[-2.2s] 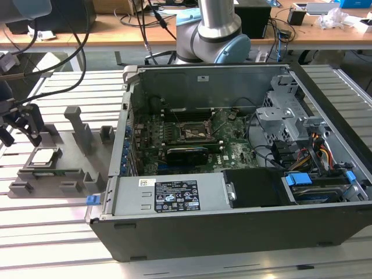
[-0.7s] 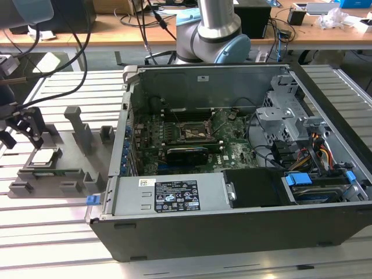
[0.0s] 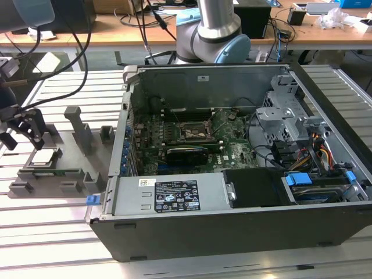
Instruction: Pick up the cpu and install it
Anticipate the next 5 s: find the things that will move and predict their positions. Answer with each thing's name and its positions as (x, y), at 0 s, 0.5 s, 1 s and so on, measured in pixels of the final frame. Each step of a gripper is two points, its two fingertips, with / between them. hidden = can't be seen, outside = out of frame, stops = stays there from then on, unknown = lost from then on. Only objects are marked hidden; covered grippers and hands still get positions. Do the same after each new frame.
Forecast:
black two-finger gripper: (12, 149)/(38, 149) (13, 151)/(39, 150) (14, 152)/(41, 151) (17, 152)/(43, 152) (20, 153)/(46, 152) (23, 153)/(48, 152) (26, 154)/(50, 153) (29, 157)/(52, 156) (32, 160)/(53, 159) stops

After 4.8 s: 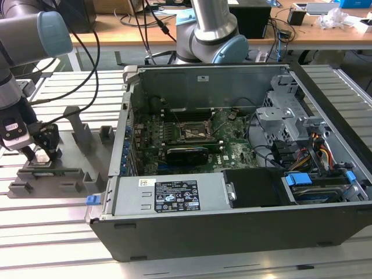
square silver CPU chip: (44, 156) (43, 156) (42, 155) (41, 153) (39, 151) (37, 149) (35, 147) (34, 145) (32, 143) (30, 140) (29, 138)
black two-finger gripper: (32, 160)/(53, 159) (32, 159)/(53, 159) (31, 158)/(52, 158) (29, 156)/(51, 156) (27, 154)/(49, 153) (25, 152)/(47, 151) (24, 151)/(46, 149) (22, 148)/(45, 147) (20, 146)/(43, 145) (19, 144)/(41, 142) (17, 142)/(40, 141)

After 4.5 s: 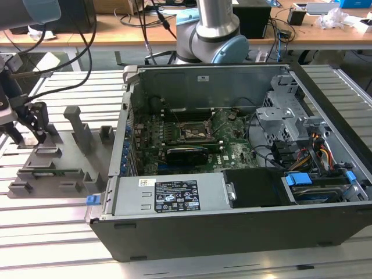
square silver CPU chip: (30, 140) (29, 138) (27, 136) (26, 135) (24, 132) (22, 129) (20, 126) (18, 124) (16, 121) (14, 118) (11, 114)
black two-finger gripper: (19, 144)/(41, 142) (17, 142)/(40, 141) (16, 140)/(39, 139) (14, 138)/(38, 137) (12, 136)/(36, 135) (10, 133)/(34, 132) (8, 130)/(32, 129) (6, 127)/(31, 126) (3, 125)/(29, 124) (2, 122)/(27, 121) (1, 118)/(25, 117)

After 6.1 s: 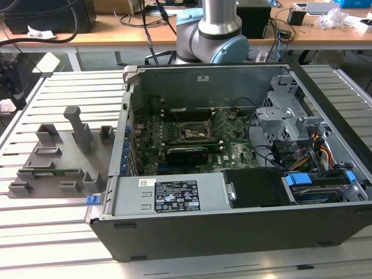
square silver CPU chip: (6, 106) (4, 103) (2, 101) (1, 96) (0, 90) (3, 87) (6, 85) (9, 83) (13, 81) (19, 80) (27, 80)
black two-finger gripper: (0, 110)/(20, 109) (0, 108)/(18, 106) (0, 105)/(16, 103) (0, 100)/(13, 99) (0, 93)/(9, 92) (0, 90)/(12, 89) (0, 88)/(17, 87) (0, 86)/(22, 85) (1, 84)/(27, 83) (6, 83)/(33, 82) (14, 83)/(42, 82)

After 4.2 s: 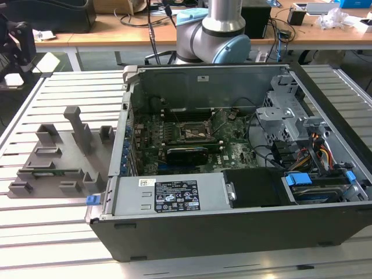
square silver CPU chip: (14, 80) (22, 80) (30, 80) (37, 79) (49, 78) (59, 78) (70, 77) (81, 76) (92, 75) (103, 75) (111, 74)
black two-finger gripper: (1, 83)/(28, 82) (9, 83)/(37, 82) (17, 83)/(45, 82) (24, 82)/(52, 82) (36, 82)/(64, 81) (46, 81)/(74, 81) (56, 81)/(84, 80) (67, 80)/(95, 79) (79, 79)/(106, 78) (90, 79)/(118, 77) (98, 78)/(125, 76)

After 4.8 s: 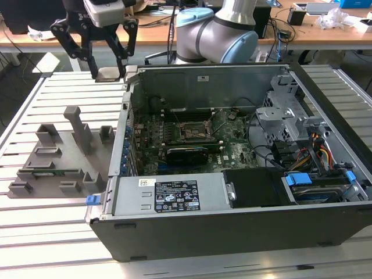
square silver CPU chip: (108, 74) (116, 73) (124, 72) (133, 72) (141, 71) (149, 70) (155, 69) (160, 69) (165, 69) (168, 71) (171, 73)
black two-finger gripper: (95, 78)/(122, 77) (103, 77)/(130, 76) (111, 76)/(138, 75) (120, 76)/(147, 74) (128, 75)/(155, 74) (137, 74)/(163, 73) (142, 73)/(169, 72) (148, 73)/(174, 72) (152, 72)/(178, 72) (155, 74)/(181, 74) (158, 76)/(183, 76)

